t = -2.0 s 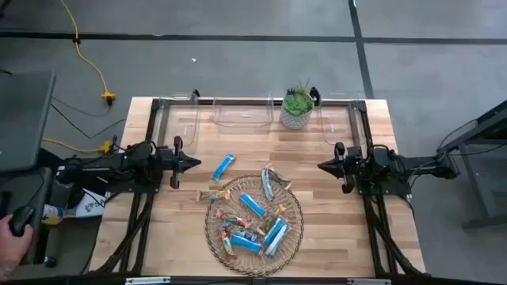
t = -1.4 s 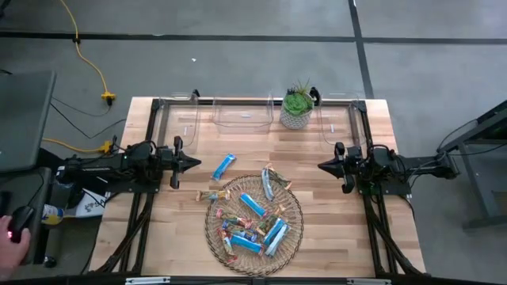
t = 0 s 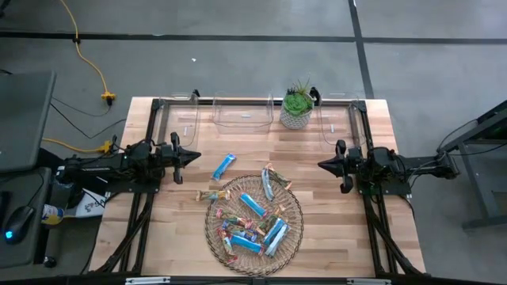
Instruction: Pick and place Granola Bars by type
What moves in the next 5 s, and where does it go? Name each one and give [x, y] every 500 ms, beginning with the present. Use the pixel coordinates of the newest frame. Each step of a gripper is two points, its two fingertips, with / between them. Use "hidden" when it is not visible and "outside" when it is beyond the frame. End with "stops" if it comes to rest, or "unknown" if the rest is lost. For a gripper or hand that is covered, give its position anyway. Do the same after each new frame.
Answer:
robot's right gripper: [318, 165]/[318, 165] [319, 163]/[319, 163] [322, 161]/[322, 161] [338, 143]/[338, 143] [313, 124]/[313, 124] [294, 102]/[295, 102] [278, 112]/[285, 105] [275, 141]/[284, 131] [279, 160]/[287, 149] [285, 180]/[294, 171] [278, 177]/[287, 169]

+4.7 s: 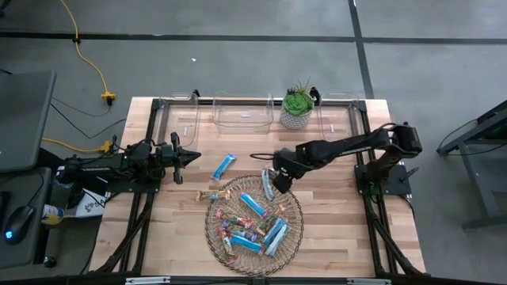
green and orange granola bar: [279, 177] [279, 177] [279, 177] [279, 177] [278, 177] [278, 177] [277, 171] [268, 160] [260, 145] [279, 114] [316, 73]
robot's right gripper: [281, 181]/[290, 172] [276, 179]/[284, 171] [275, 180]/[283, 172] [275, 181]/[283, 172] [277, 180]/[283, 174] [280, 178]/[282, 175] [278, 175]/[280, 172] [267, 164]/[270, 162] [255, 149]/[257, 146] [271, 121]/[272, 117] [310, 76]/[314, 73]

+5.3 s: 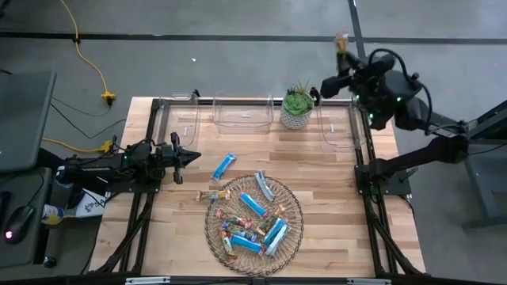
green and orange granola bar: [341, 49] [381, 20] [389, 15] [388, 15] [380, 20] hidden [327, 124] stops
robot's right gripper: [337, 54]/[342, 51] [378, 30]/[385, 29] [386, 27]/[394, 27] [385, 27]/[392, 27] [361, 42]/[367, 42] [346, 76]/[350, 75] [340, 93]/[344, 92] [336, 115]/[340, 114] [334, 135]/[338, 134] [331, 134]/[337, 134] [329, 122]/[338, 121]

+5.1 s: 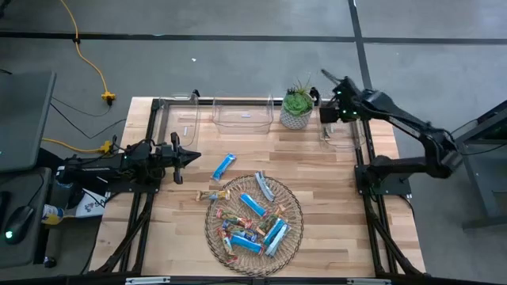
robot's right gripper: [329, 116]/[338, 115] [333, 84]/[340, 83] [322, 86]/[325, 80] [287, 98]/[293, 88] [241, 122]/[244, 111] [222, 164]/[223, 153] [218, 186]/[217, 174] [218, 194]/[217, 181] [219, 196]/[218, 184] stops

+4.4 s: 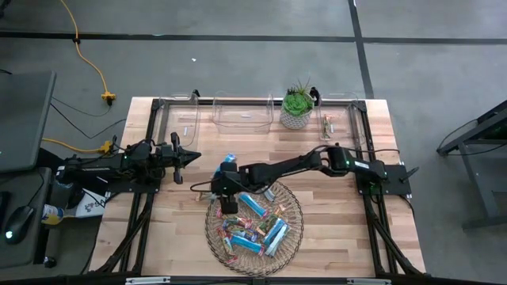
tan and teal granola bar: [213, 195] [213, 195] [213, 195] [213, 195] [214, 196] [213, 197] [203, 197] [190, 186] [200, 145] [247, 81] [306, 44]
robot's right gripper: [217, 198]/[217, 186] [217, 200]/[217, 187] [218, 201]/[218, 189] [219, 199]/[219, 191] [219, 197]/[220, 192] [216, 200]/[216, 195] [208, 200]/[207, 195] [198, 190]/[197, 184] [203, 152]/[204, 145] [256, 87]/[263, 83] [311, 56]/[318, 54]

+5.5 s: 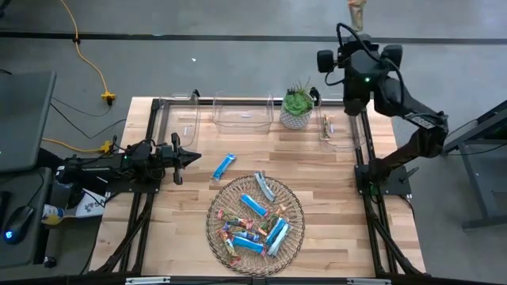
tan and teal granola bar: [356, 13] [348, 55] [339, 97] hidden hidden hidden hidden [337, 131] stops
robot's right gripper: [353, 37]/[361, 36] [348, 66]/[354, 65] [342, 99]/[346, 98] [336, 128]/[339, 127] [336, 131]/[340, 131] [334, 130]/[342, 128] [335, 118]/[346, 117] [320, 98]/[326, 95] [291, 117]/[294, 108] [270, 136]/[274, 123] [255, 147]/[264, 140]

